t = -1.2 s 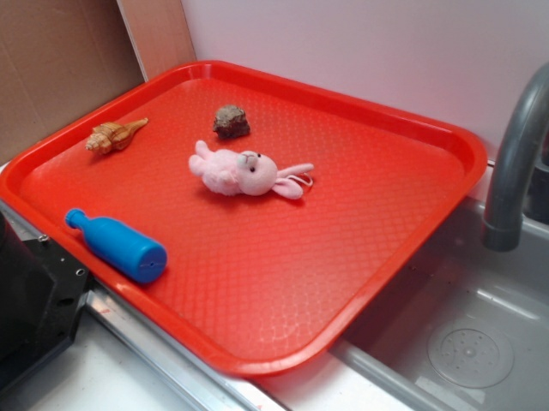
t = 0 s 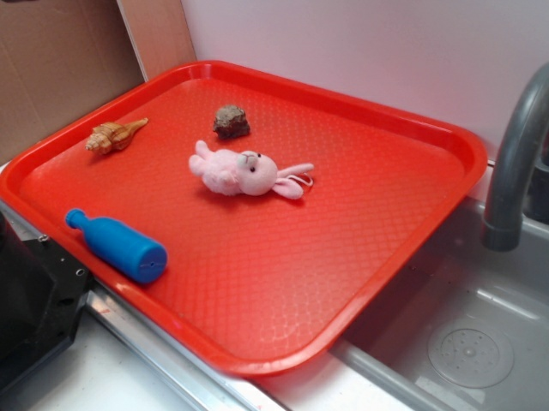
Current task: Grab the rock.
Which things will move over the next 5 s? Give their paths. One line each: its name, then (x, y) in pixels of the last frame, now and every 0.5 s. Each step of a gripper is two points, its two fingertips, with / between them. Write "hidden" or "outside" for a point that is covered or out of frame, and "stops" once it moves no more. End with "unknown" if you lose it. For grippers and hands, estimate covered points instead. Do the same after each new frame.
brown rock: (231, 122) (231, 122) (231, 122) (231, 122) (231, 122) (218, 129) (209, 137) (209, 137) (210, 137) (211, 137) (204, 127)
robot's right gripper: outside (123, 43)/(182, 37) (185, 99)/(238, 100) (211, 117)/(261, 121) (235, 127)/(277, 133) (219, 111)/(252, 117) (167, 43)/(188, 45) (182, 88)/(238, 84) (199, 127)/(257, 124) (204, 148)/(258, 147) (207, 143)/(249, 144)

